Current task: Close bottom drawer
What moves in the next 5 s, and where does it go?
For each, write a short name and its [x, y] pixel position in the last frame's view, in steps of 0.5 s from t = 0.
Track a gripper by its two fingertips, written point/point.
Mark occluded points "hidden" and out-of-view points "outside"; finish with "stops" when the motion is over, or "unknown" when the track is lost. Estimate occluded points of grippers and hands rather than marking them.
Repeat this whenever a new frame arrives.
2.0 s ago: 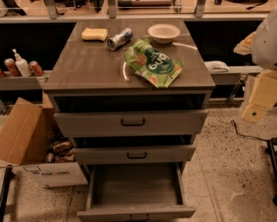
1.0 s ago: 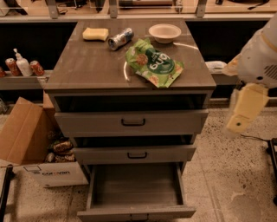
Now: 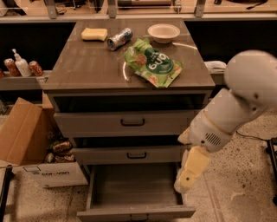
robot gripper with yellow fingers: [180, 191]/[177, 183] [179, 196]/[177, 188] [170, 204]/[168, 196] [161, 217]/[160, 212] [157, 220]/[156, 220] [155, 220]/[154, 220] [155, 220]/[154, 220] [156, 220]/[154, 220] [157, 220]/[155, 220] stops

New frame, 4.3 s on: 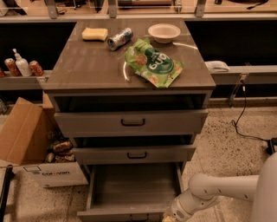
gray drawer with black handle: [136, 193] [136, 193] [136, 193] [136, 192] [136, 189] [136, 186] [135, 183] [135, 179] [135, 174] [135, 172] [135, 170]
robot gripper with yellow fingers: [158, 220]/[156, 220] [159, 220]/[157, 220] [159, 220]/[157, 220] [159, 220]/[158, 220] [159, 220]/[158, 217] [159, 217]/[159, 212] [160, 212]/[159, 208] [160, 203]/[160, 200] [160, 195]/[159, 192] [157, 190]/[156, 187] [154, 186]/[153, 182]

